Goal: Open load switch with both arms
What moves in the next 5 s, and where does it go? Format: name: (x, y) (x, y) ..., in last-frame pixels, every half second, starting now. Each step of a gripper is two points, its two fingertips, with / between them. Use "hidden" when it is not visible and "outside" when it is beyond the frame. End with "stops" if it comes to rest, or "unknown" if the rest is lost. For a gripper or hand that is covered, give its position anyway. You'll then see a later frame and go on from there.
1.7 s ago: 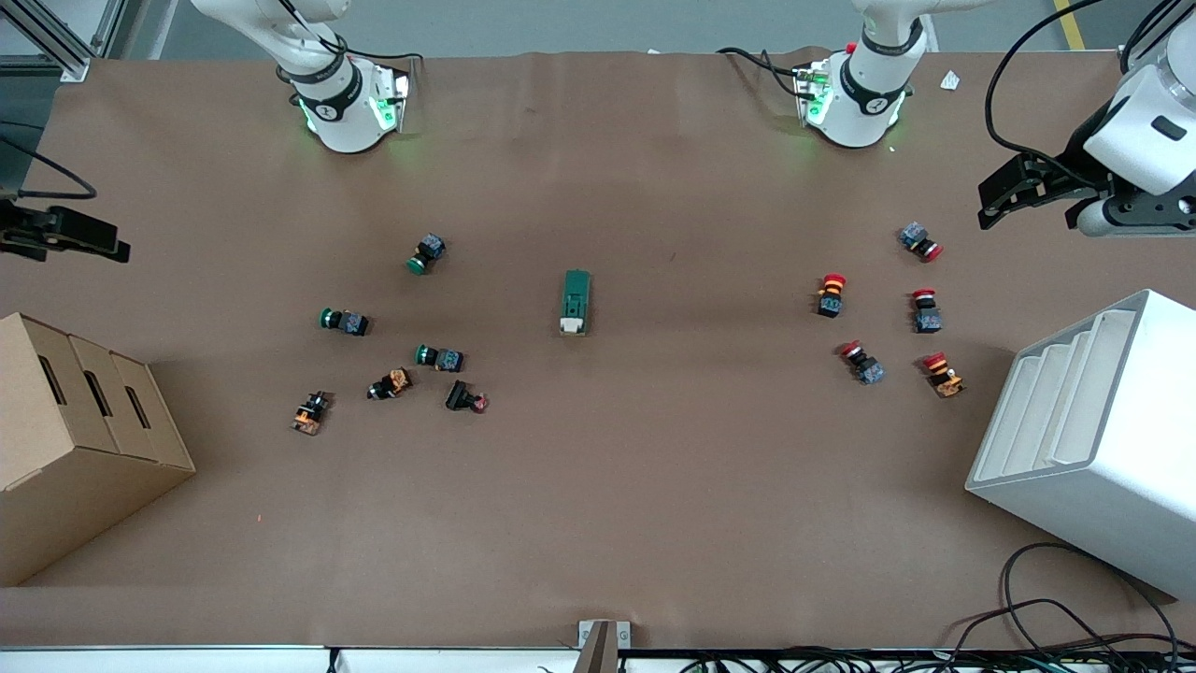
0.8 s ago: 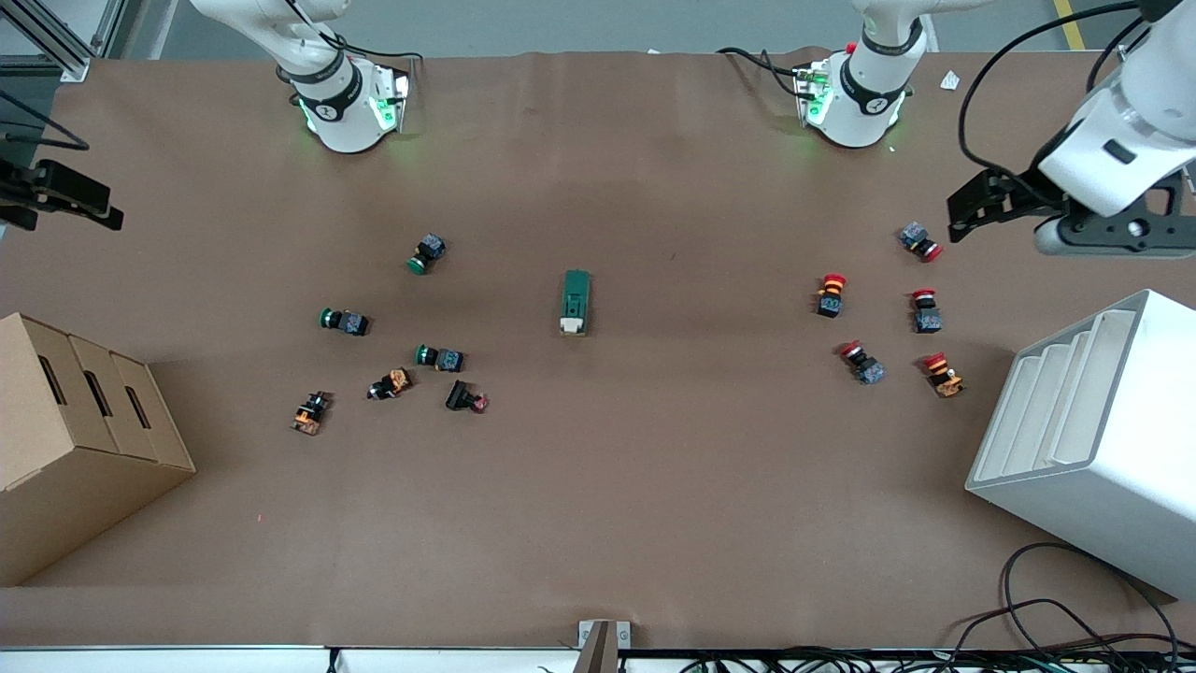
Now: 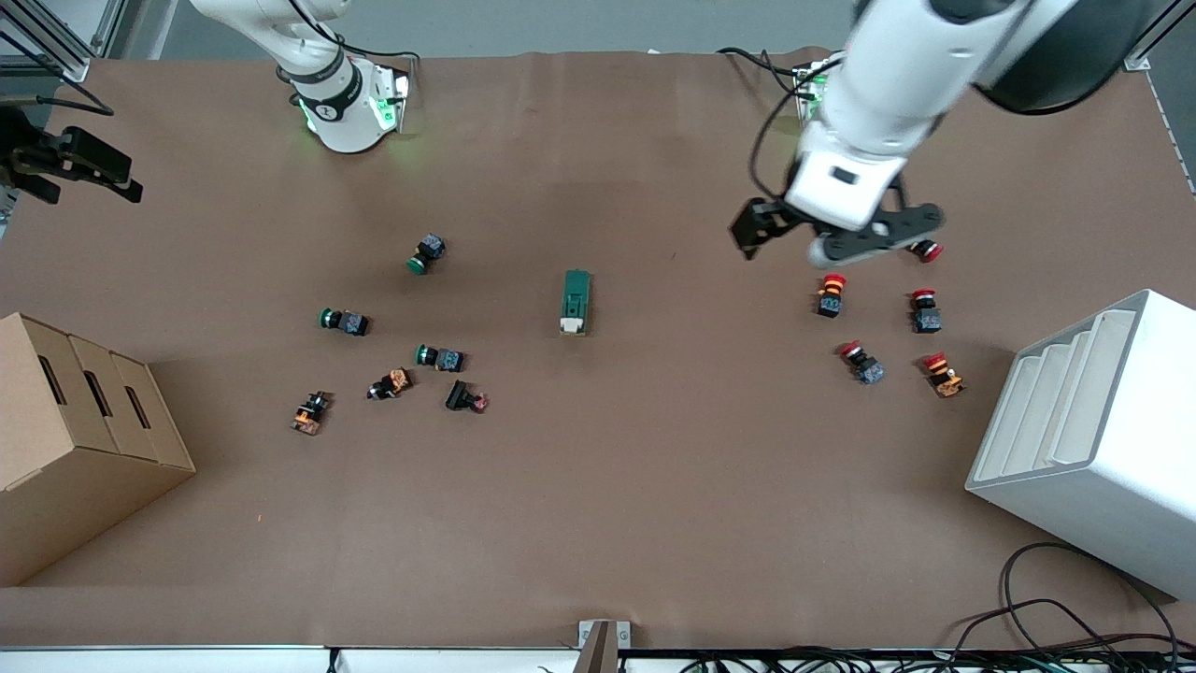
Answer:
robot's left gripper: (751, 254)/(817, 235) (626, 244)/(687, 227) (564, 254)/(617, 240) (537, 265)/(584, 256) (549, 272)/(594, 269) (553, 280)/(599, 279) (560, 291)/(605, 292) stops
robot's right gripper: (63, 198)/(140, 196) (69, 227)/(145, 225) (131, 310)/(196, 311) (216, 321)/(273, 345) (413, 333)/(442, 380) (500, 338)/(510, 389) (547, 326)/(552, 374) (560, 299)/(566, 346) (574, 275)/(582, 322) (568, 251)/(578, 299) (566, 237)/(578, 285)

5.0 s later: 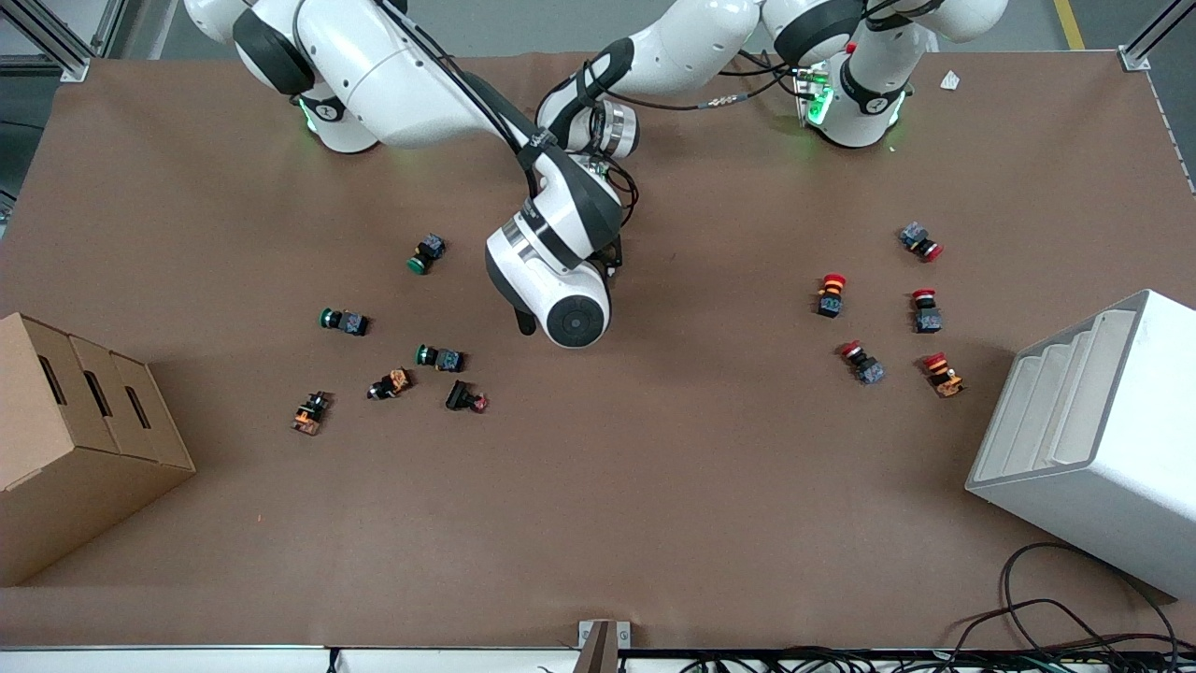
robot's left gripper: (559, 288)/(604, 290) (559, 288)/(604, 290) (559, 288)/(604, 290) (558, 288)/(603, 290) (555, 290)/(600, 292) (541, 296)/(590, 292) (533, 324)/(589, 315) (541, 343)/(603, 331) (615, 349)/(684, 338) (708, 323)/(780, 321) (869, 257)/(950, 260)
robot's right gripper: (566, 237)/(578, 285) (560, 232)/(571, 278) (563, 234)/(574, 279) (550, 242)/(566, 289) (448, 306)/(479, 353) (399, 357)/(438, 400) (299, 376)/(353, 401) (171, 340)/(235, 346) (115, 288)/(183, 294) (117, 248)/(185, 256) (83, 217)/(155, 226)

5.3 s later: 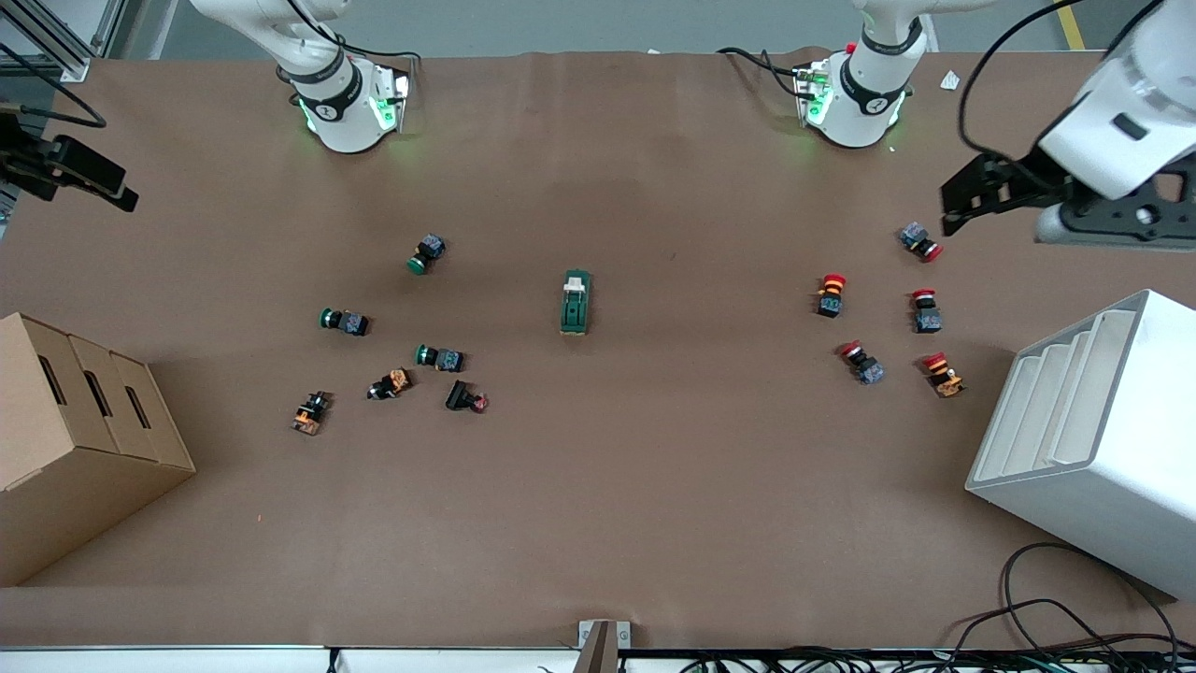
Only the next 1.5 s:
robot's left gripper: (944, 231)/(1029, 236) (1006, 193)/(1092, 201) (997, 206)/(1082, 214) (993, 206)/(1079, 214)
robot's right gripper: (61, 196)/(136, 205) (60, 197)/(137, 207) (93, 219)/(168, 226) (74, 218)/(151, 218)

